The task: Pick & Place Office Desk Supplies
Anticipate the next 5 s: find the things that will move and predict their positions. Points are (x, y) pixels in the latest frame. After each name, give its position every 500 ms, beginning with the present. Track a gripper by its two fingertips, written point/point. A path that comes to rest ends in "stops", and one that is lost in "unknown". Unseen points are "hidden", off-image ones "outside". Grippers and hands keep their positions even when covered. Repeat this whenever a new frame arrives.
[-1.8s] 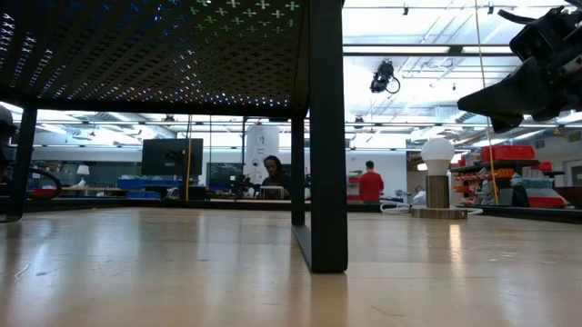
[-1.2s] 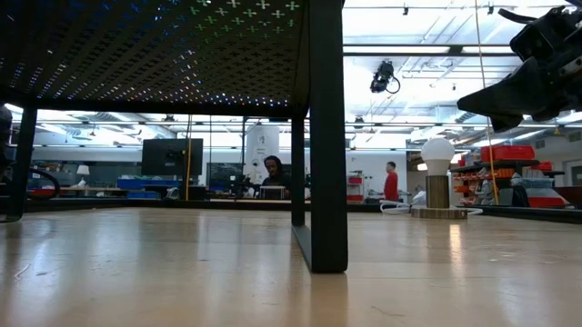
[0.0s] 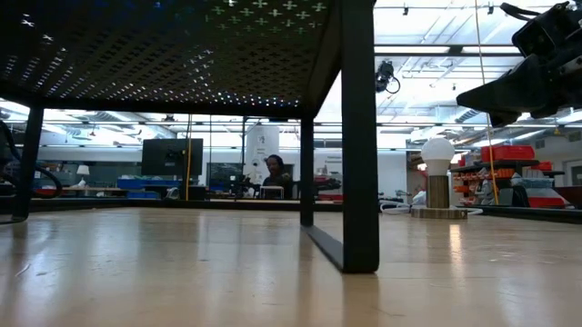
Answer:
black perforated metal shelf riser: (182, 86) (209, 86) (257, 86) (305, 86) (344, 87) (375, 87) (375, 87) (376, 87) (378, 87) (383, 87) (384, 87)
black slotted plastic basket: hidden (2, 186) (26, 188) (50, 189) (52, 191) stops
left gripper: outside outside outside (131, 114)/(139, 108) (178, 116)/(186, 111) (194, 114)/(207, 108) (100, 99)/(133, 85) (68, 121)/(94, 99) (49, 144)/(68, 124) (27, 131)/(36, 129) (41, 114)/(51, 113)

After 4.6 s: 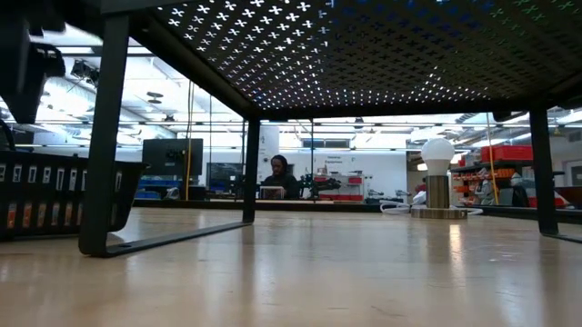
black perforated metal shelf riser: (384, 87) (384, 87) (384, 87) (388, 85) (400, 82) stops
black slotted plastic basket: (53, 193) (53, 193) (53, 193) (53, 193) (53, 193) (53, 193) (53, 193) (53, 193) (53, 193) (42, 173) (51, 105)
left gripper: (22, 124)/(32, 124) (45, 112)/(56, 110) (88, 122)/(102, 117) (120, 106)/(144, 103) (138, 84)/(154, 76) (81, 87)/(89, 84) (44, 124)/(52, 122) (26, 174)/(36, 172) (23, 204)/(34, 202) (19, 185)/(30, 182) (32, 117)/(43, 114)

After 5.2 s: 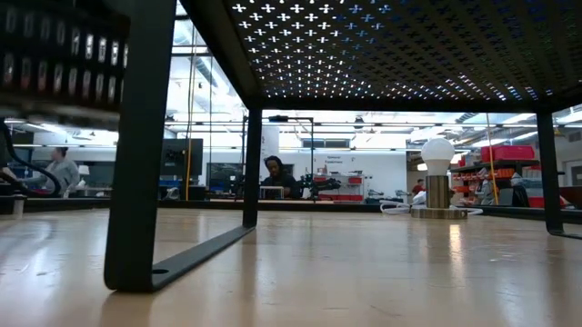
black perforated metal shelf riser: (402, 82) (402, 82) (402, 82) (403, 82) (409, 82) (417, 82) (426, 82) stops
black slotted plastic basket: (59, 65) (123, 23) (224, 5) (248, 11) (260, 20) (263, 21) (267, 22) (268, 23) (268, 23) (267, 21) (264, 16)
left gripper: (41, 77)/(52, 74) (109, 32)/(120, 29) (210, 10)/(221, 8) (235, 16)/(246, 15) (246, 28)/(257, 26) (250, 29)/(261, 28) (253, 31)/(264, 29) (255, 32)/(266, 30) (249, 32)/(263, 30) (219, 34)/(242, 30) (166, 40)/(200, 32)

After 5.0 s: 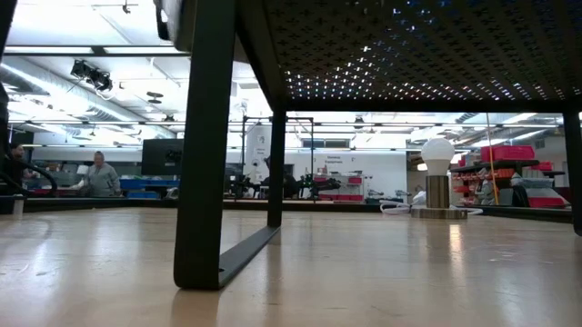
black slotted plastic basket: (264, 16) (255, 9) (250, 3) (254, 0) (260, 0) (264, 0) (264, 0) (264, 0) (273, 22) (277, 24) (277, 24)
left gripper: (166, 40)/(200, 32) (151, 57)/(186, 39) outside outside (176, 34)/(195, 23) outside outside outside outside outside outside

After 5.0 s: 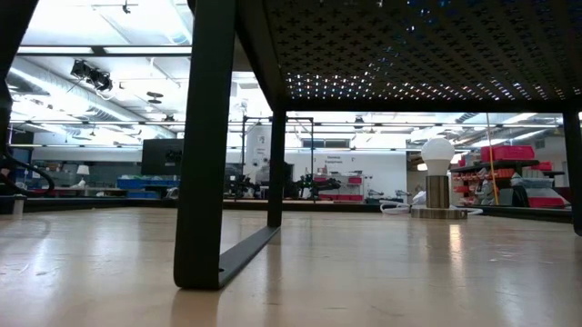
black slotted plastic basket: (277, 24) (277, 24) (276, 21) (271, 13) (269, 12) (268, 11) (268, 11) (268, 11) (268, 11) (268, 10) (267, 6)

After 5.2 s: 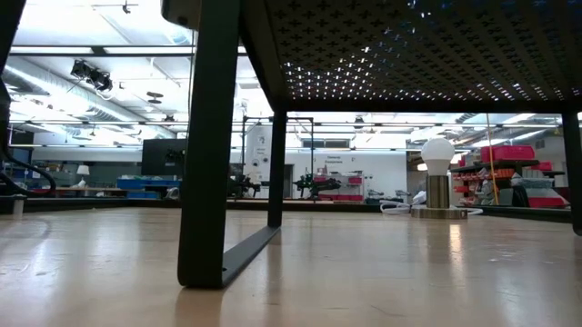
black slotted plastic basket: (266, 5) (261, 2) (256, 0) (276, 2) (291, 3) (285, 2) (277, 2) (273, 2) (273, 2) (271, 8) (269, 15)

